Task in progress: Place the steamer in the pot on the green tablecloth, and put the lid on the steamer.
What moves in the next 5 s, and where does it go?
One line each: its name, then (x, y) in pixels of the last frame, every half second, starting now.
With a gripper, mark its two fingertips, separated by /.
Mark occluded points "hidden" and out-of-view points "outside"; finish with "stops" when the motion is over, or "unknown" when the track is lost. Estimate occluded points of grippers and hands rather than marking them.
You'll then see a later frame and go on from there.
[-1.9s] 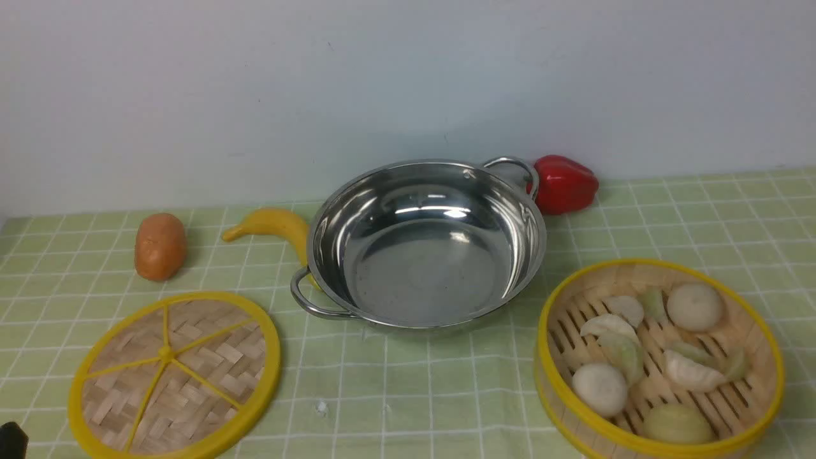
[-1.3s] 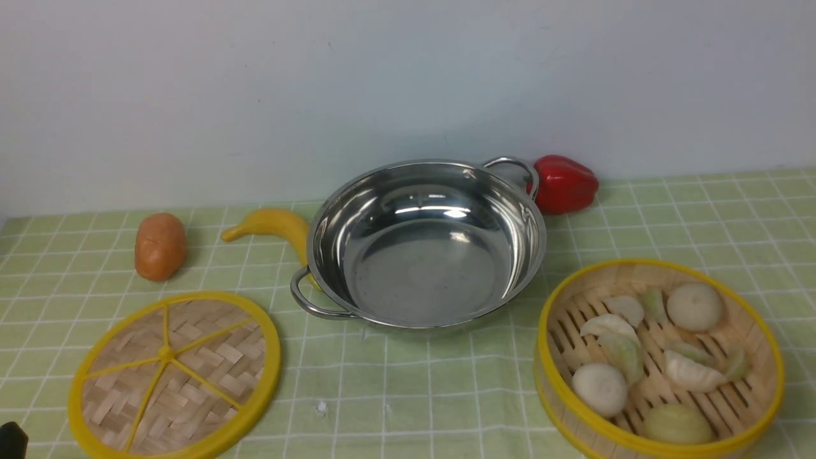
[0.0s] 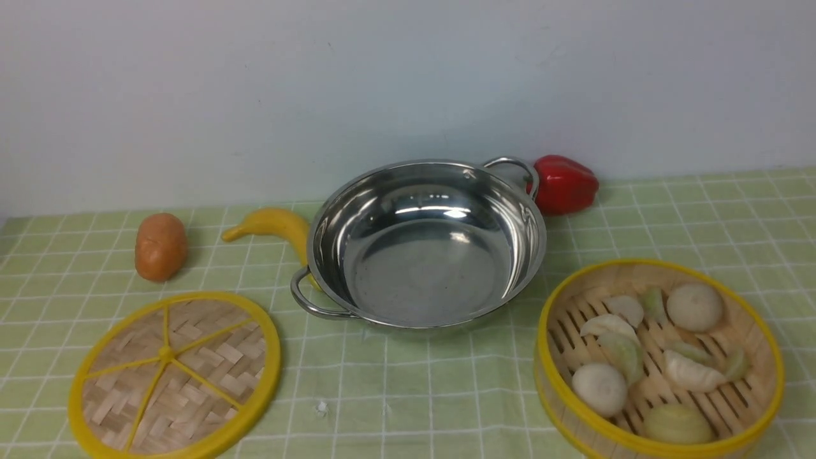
bamboo steamer with dumplings: (659, 363) (659, 363) (659, 363) (666, 349) (666, 288) (566, 269) (467, 250) (427, 240) stops
robot's left gripper: outside (38, 410)/(75, 399) (76, 442)/(111, 435) (76, 441)/(111, 435) (76, 441)/(110, 435) (75, 441)/(110, 435) (75, 441)/(110, 435) (76, 418)/(110, 412) (97, 320)/(129, 316) (150, 358)/(177, 355) (165, 358)/(180, 356)
robot's right gripper: outside outside (759, 331)/(787, 332) (760, 345)/(768, 345) (795, 227)/(804, 227) (539, 128)/(546, 128) (505, 210)/(511, 209) (496, 219)/(506, 218) (485, 173)/(524, 170) (588, 26)/(641, 19) (720, 3)/outside

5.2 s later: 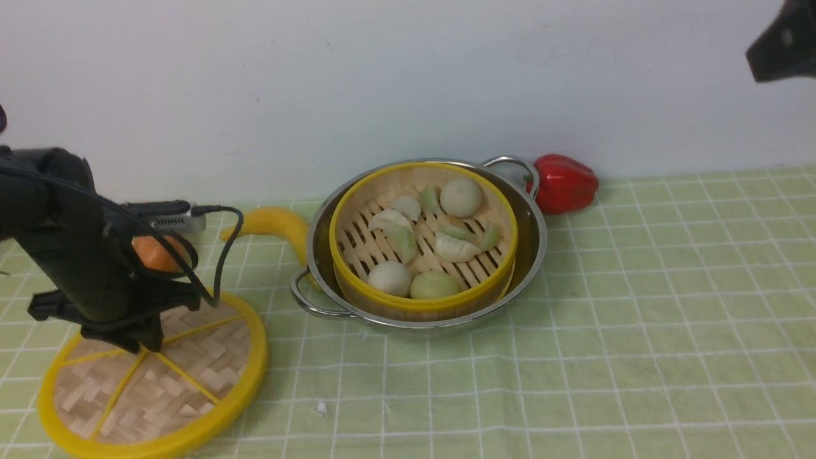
yellow-rimmed woven lid: (153, 374) (206, 150) (442, 190) (435, 178) (413, 114) (416, 208) (421, 216) (421, 224) (423, 231) (423, 226) (422, 221)
robot's left gripper: (148, 347)/(162, 346) (203, 110)/(219, 113) (439, 162)/(451, 167) (438, 160)/(450, 165) (394, 84)/(410, 89) (415, 182)/(427, 188) (420, 195)/(432, 201) (424, 192)/(435, 198) (426, 204)/(437, 210) (422, 196)/(433, 202) (422, 191)/(433, 198)
robot's right gripper: (773, 51)/outside outside outside outside outside outside outside stops

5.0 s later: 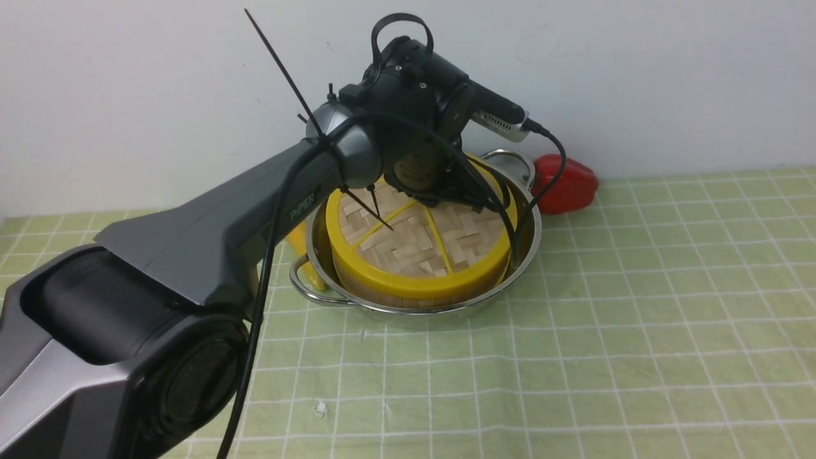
robot's left gripper: (422, 191)/(433, 198) (413, 183)/(444, 200) (390, 102)/(431, 121) outside (207, 151)/(207, 151) (135, 273)/(135, 273) (76, 267)/(82, 270) outside outside stops

